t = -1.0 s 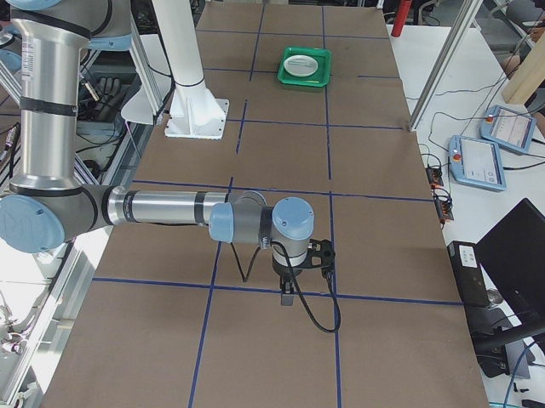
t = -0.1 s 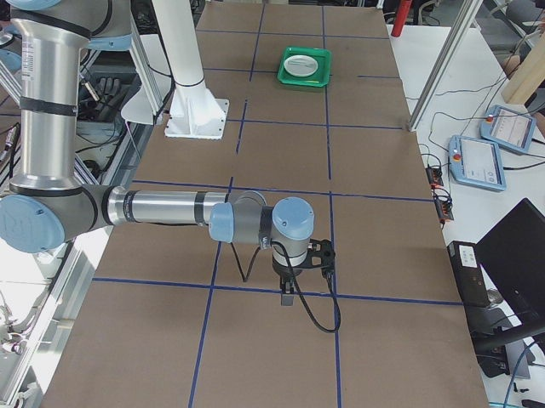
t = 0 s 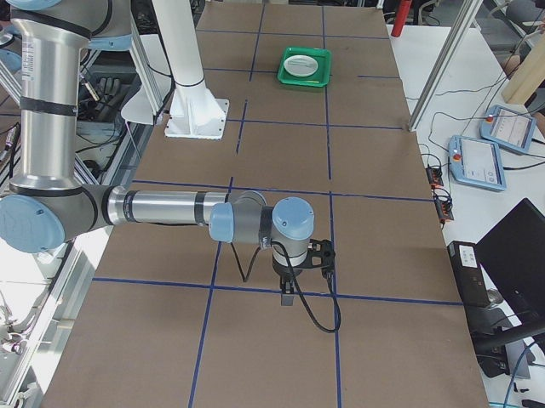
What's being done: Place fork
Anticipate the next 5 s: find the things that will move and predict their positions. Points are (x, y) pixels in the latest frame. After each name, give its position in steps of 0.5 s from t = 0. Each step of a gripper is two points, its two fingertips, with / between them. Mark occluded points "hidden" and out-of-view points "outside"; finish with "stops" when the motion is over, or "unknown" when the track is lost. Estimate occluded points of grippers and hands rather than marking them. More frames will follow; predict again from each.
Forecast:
pale plastic fork: (301, 68) (301, 68) (301, 68) (301, 68) (301, 68) (301, 68) (302, 66) (304, 63) (305, 60) stops
right gripper: outside outside (303, 39)/(303, 37) (299, 59)/(299, 56) (297, 68)/(297, 66) (297, 69)/(297, 67) (297, 68)/(297, 66) (299, 65)/(299, 63) (300, 61)/(300, 59) (300, 55)/(300, 53) (302, 48)/(302, 45)

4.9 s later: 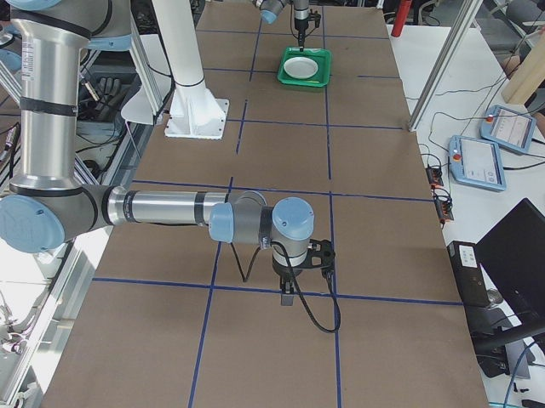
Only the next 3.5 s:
right gripper: (301, 51)/(301, 48) (310, 33)/(310, 31) (319, 16)/(319, 13) outside outside outside outside outside

